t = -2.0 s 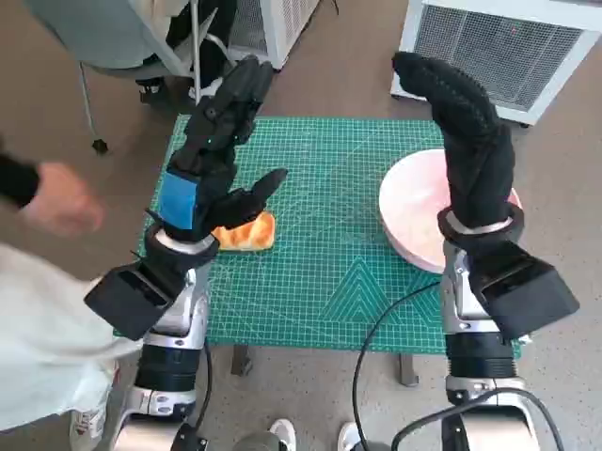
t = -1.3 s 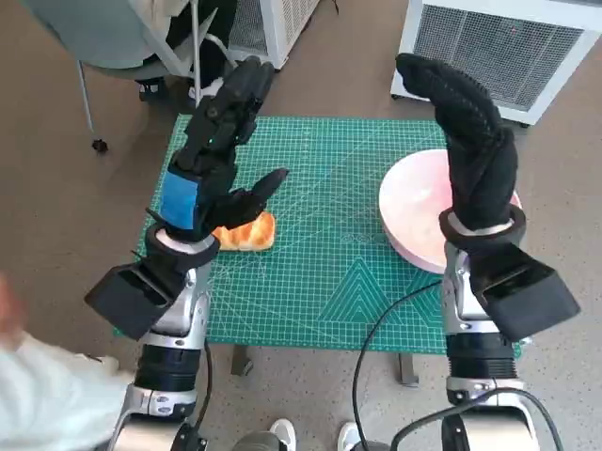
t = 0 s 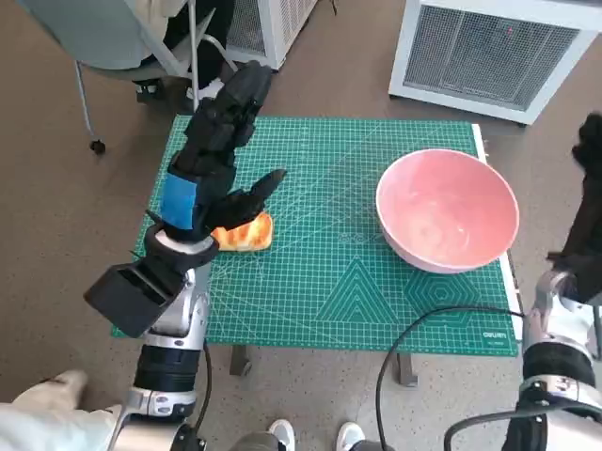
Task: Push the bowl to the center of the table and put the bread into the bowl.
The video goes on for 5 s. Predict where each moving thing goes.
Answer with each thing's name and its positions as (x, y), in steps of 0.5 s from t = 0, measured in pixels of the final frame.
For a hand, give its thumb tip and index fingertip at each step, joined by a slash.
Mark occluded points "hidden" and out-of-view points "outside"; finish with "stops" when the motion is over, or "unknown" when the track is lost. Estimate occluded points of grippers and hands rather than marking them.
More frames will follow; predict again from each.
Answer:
pink bowl: (448, 210) (448, 210) (435, 210) (408, 211) (381, 211) (355, 211) stops
left robot hand: (284, 172)/(268, 69) (281, 170)/(263, 69) (277, 167)/(258, 67) (272, 171)/(254, 73) (267, 174)/(250, 79) (262, 178)/(246, 85) (242, 182)/(221, 87) (198, 183)/(193, 101) (205, 198)/(221, 120) (214, 212)/(240, 156) (223, 231)/(247, 176)
right robot hand: (600, 141)/(593, 116) (598, 185)/(569, 153) (562, 185)/(522, 175) (534, 173)/(494, 165) (506, 162)/(467, 155) (478, 150)/(439, 145) (471, 140)/(434, 137) (500, 81)/(447, 56) (479, 117)/(393, 67) (459, 144)/(375, 83) (457, 152)/(377, 91)

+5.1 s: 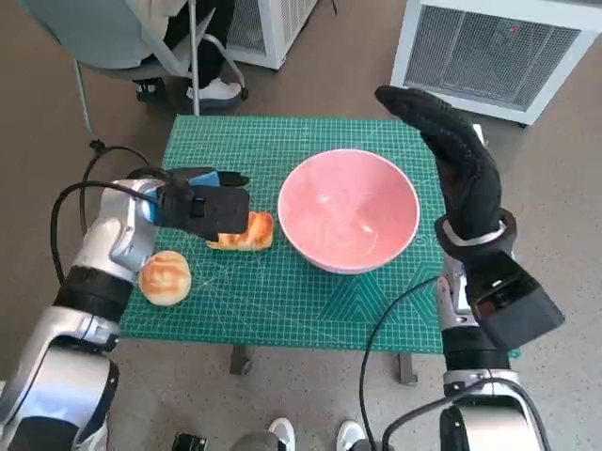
long ridged bread: (240, 230) (240, 230) (239, 226) (237, 223) (236, 219) (254, 156) (277, 113) (320, 146) (351, 184) (340, 234) (345, 233)
left robot hand: (225, 235)/(248, 179) (230, 246)/(256, 190) (233, 245)/(255, 192) (236, 244)/(254, 194) (239, 243)/(253, 196) (250, 186)/(273, 130) (268, 147)/(298, 84) (309, 175)/(342, 121) (341, 201)/(376, 154) (335, 209)/(368, 161) (311, 195)/(355, 138)
right robot hand: (457, 153)/(378, 92) (459, 154)/(381, 94) (462, 154)/(384, 94) (465, 155)/(387, 94) (468, 155)/(390, 94) (470, 155)/(393, 94) (473, 155)/(396, 95) (478, 157)/(400, 98) (483, 159)/(403, 100) stops

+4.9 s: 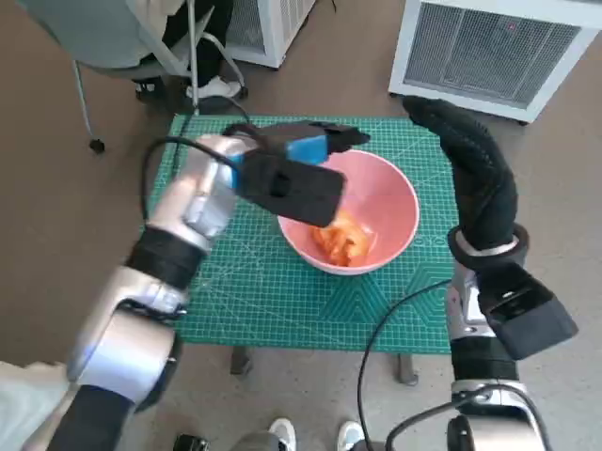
long ridged bread: (341, 234) (357, 228) stops
round bread bun: hidden (167, 277) (167, 277) (167, 277) (167, 277) (166, 277) (164, 273) (162, 270) (184, 252) (242, 212) (299, 172)
left robot hand: (329, 190)/(370, 138) (236, 215)/(294, 135) (155, 255)/(203, 171) (132, 285)/(177, 202) (139, 297)/(183, 218) (155, 306)/(198, 238) (157, 302)/(196, 244) (158, 298)/(195, 250) (182, 279)/(217, 238) (240, 239)/(276, 200) (298, 200)/(335, 162)
right robot hand: (483, 159)/(404, 101) (480, 159)/(400, 101) (473, 169)/(392, 108) (475, 168)/(393, 106) (479, 168)/(392, 106) (496, 173)/(394, 104) (495, 172)/(395, 105) stops

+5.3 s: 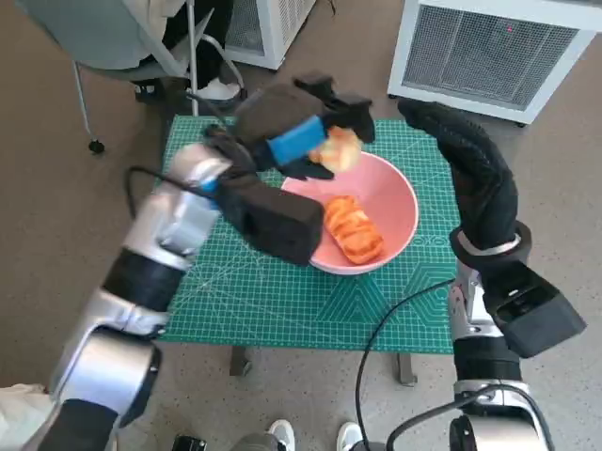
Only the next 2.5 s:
round bread bun: (334, 148) (328, 187) (322, 225) (323, 231) stops
left robot hand: (333, 176)/(370, 139) (343, 190)/(377, 133) (353, 204)/(385, 128) (339, 176)/(343, 87) (317, 156)/(299, 57) (302, 160)/(282, 55)
right robot hand: (493, 169)/(400, 104) (516, 168)/(414, 98) (540, 167)/(428, 91) (561, 151)/(442, 72) (570, 134)/(449, 54) (564, 125)/(446, 45)

